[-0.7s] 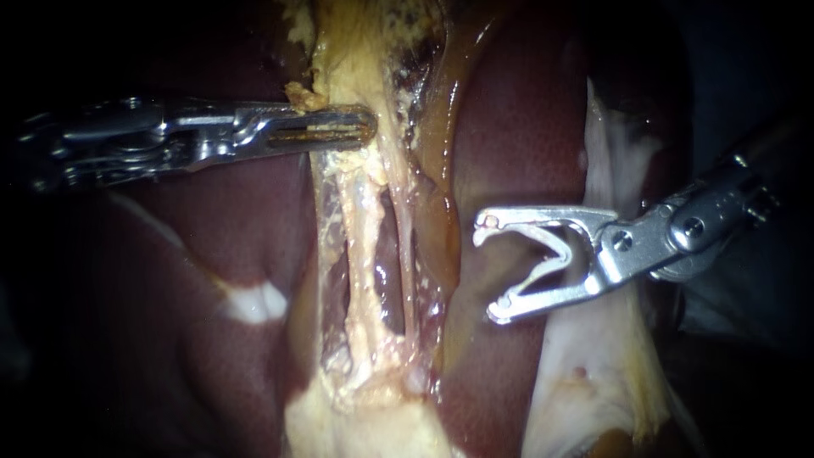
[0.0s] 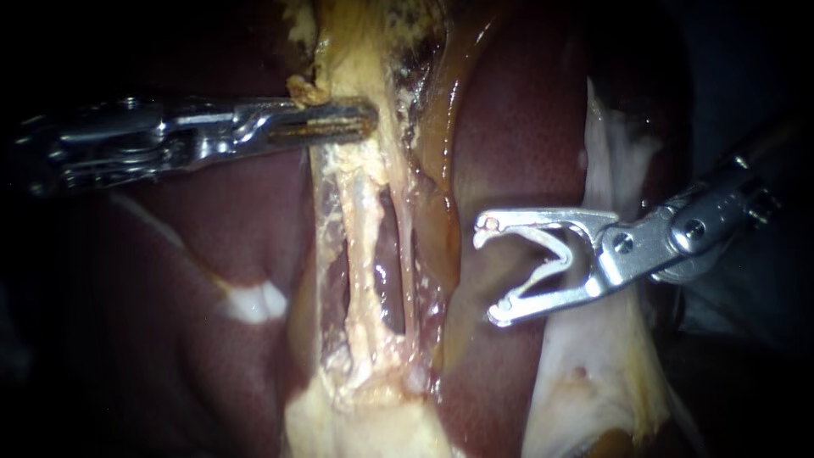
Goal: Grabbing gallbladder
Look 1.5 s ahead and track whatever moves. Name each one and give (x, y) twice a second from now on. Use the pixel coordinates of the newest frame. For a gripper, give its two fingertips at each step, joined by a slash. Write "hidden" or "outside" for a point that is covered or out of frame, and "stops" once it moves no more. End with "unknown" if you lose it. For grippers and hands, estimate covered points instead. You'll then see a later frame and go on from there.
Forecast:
left gripper: (370, 111)/(376, 122) (346, 129)/(375, 183) (309, 109)/(337, 166) (312, 77)/(341, 133)

